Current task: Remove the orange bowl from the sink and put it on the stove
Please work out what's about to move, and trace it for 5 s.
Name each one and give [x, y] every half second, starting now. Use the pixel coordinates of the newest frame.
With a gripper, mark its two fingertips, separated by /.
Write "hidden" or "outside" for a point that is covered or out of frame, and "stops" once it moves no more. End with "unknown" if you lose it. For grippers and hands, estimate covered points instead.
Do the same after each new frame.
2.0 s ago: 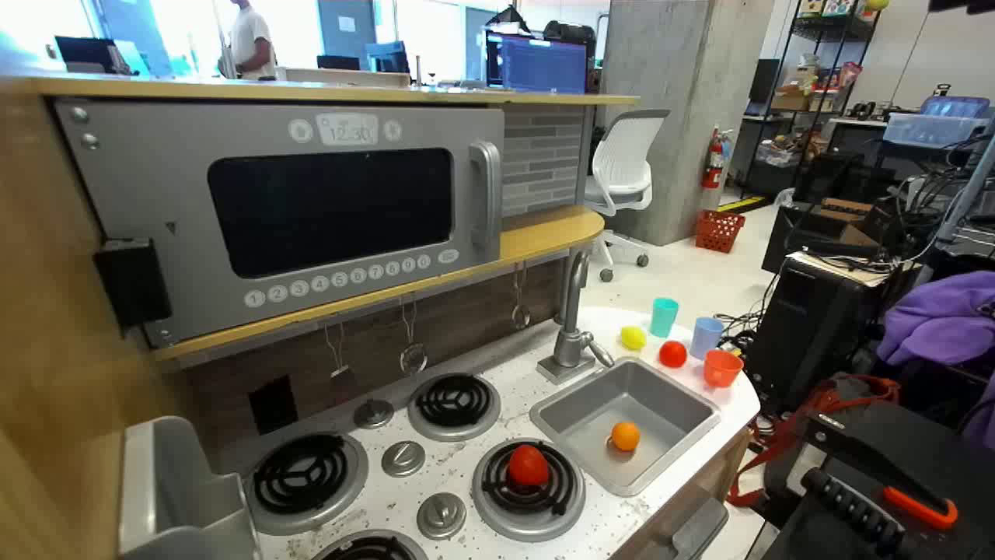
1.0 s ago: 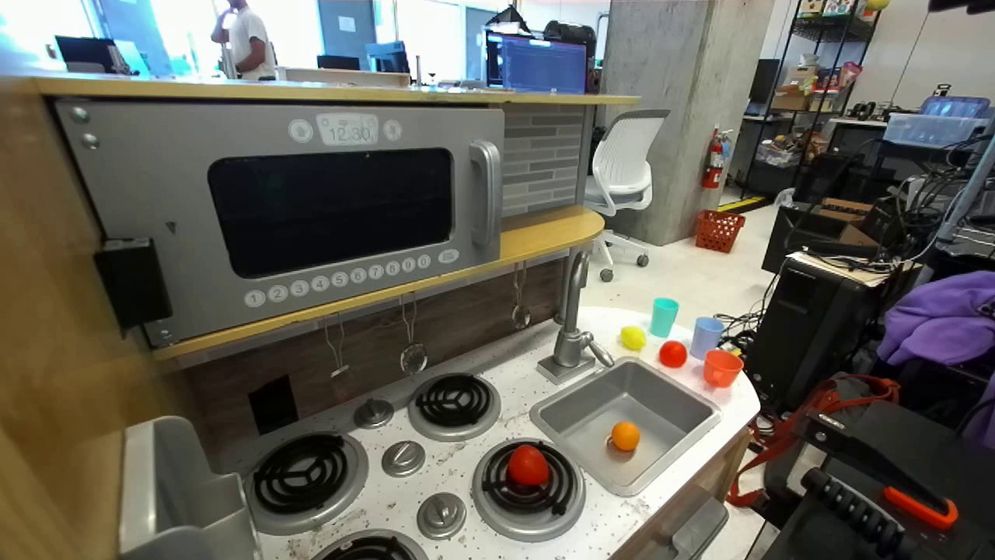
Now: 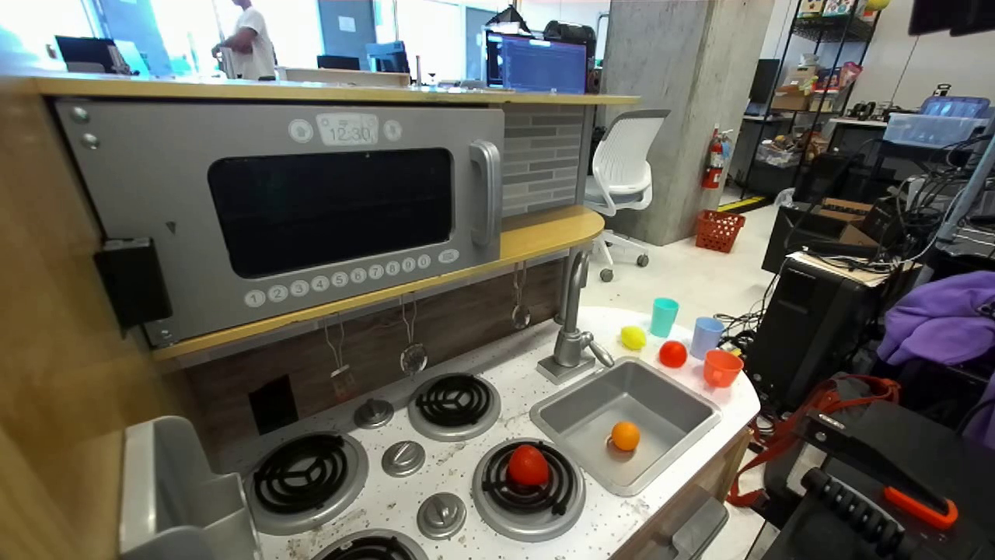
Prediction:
orange toy fruit: [625, 436] [625, 436] [625, 436] [625, 436] [625, 436] [625, 436] [625, 436] [625, 435] [624, 425] [623, 415] [633, 401]
gripper: [977, 32]/[942, 31] [837, 155]/[790, 172] [754, 260]/[711, 287] [719, 285]/[680, 311] [702, 320]/[667, 347] [679, 360]/[645, 390] [671, 396]/[636, 426] [662, 413]/[628, 445] [646, 430]/[620, 456] [636, 435]/[622, 452] [640, 400]/[628, 417]

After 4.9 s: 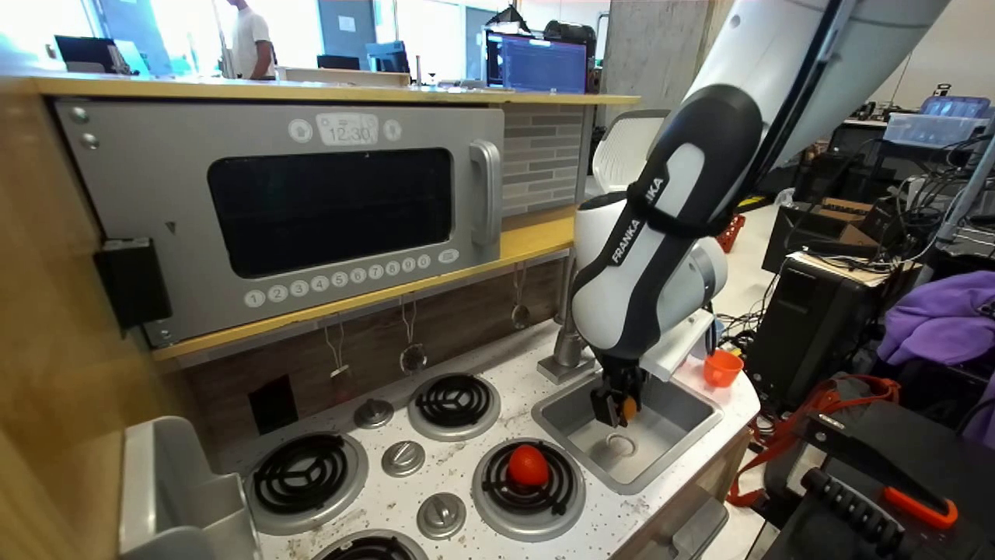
orange toy fruit: [622, 408] [663, 384] [639, 388] hidden hidden hidden [508, 427] [530, 464] [571, 490] [589, 493] [598, 489]
gripper: [635, 409]/[622, 426] [673, 388]/[661, 405] [657, 393]/[647, 414] [592, 389]/[584, 416] [533, 386]/[534, 419] [497, 371]/[500, 403] [517, 424]/[522, 457] [536, 457]/[544, 490] [577, 490]/[586, 524] [612, 480]/[620, 512] [616, 483]/[620, 513]

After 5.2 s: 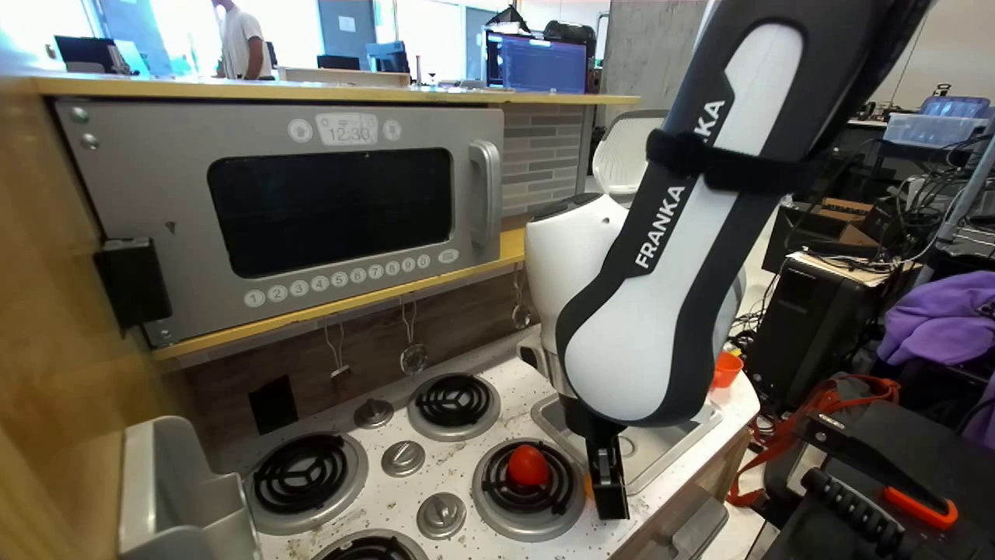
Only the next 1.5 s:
gripper: [611, 483]/[614, 513] [600, 457]/[602, 509] [634, 409]/[625, 458] [709, 361]/[688, 394]

